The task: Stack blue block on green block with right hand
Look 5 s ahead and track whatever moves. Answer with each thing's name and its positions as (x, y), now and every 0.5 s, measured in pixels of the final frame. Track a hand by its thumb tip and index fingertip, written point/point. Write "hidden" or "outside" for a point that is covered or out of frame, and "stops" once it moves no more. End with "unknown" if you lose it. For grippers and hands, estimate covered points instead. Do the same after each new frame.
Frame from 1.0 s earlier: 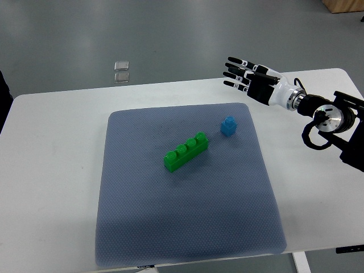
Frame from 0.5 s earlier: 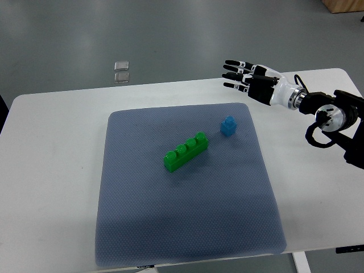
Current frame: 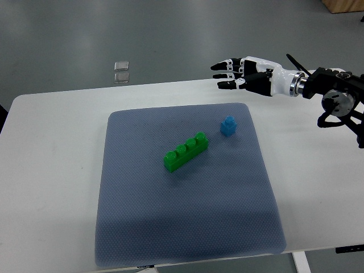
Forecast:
blue block: (229, 126) (229, 126) (229, 126) (229, 126) (229, 126) (228, 125) (225, 124) (209, 120) (191, 123) (191, 134) (194, 139)
white and black robot hand: (237, 86)/(211, 68) (227, 105)/(216, 84) (233, 129)/(218, 111) (235, 132)/(222, 115) (234, 130)/(222, 118) (232, 128)/(222, 118) (230, 126)/(220, 118) (216, 123)/(204, 115) (199, 125)/(184, 119) (199, 135)/(184, 130) (200, 141)/(186, 135)

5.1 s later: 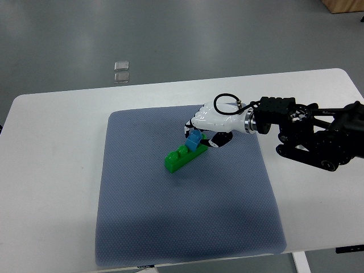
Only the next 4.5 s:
white and black robot hand: (201, 142)/(187, 136) (202, 143)/(188, 138) (198, 144)/(185, 139) (199, 146)/(184, 140) (202, 148)/(184, 139) (201, 145)/(182, 136) (202, 142)/(182, 132) (202, 140)/(183, 124) (210, 123)/(194, 105) (224, 97)/(211, 80)

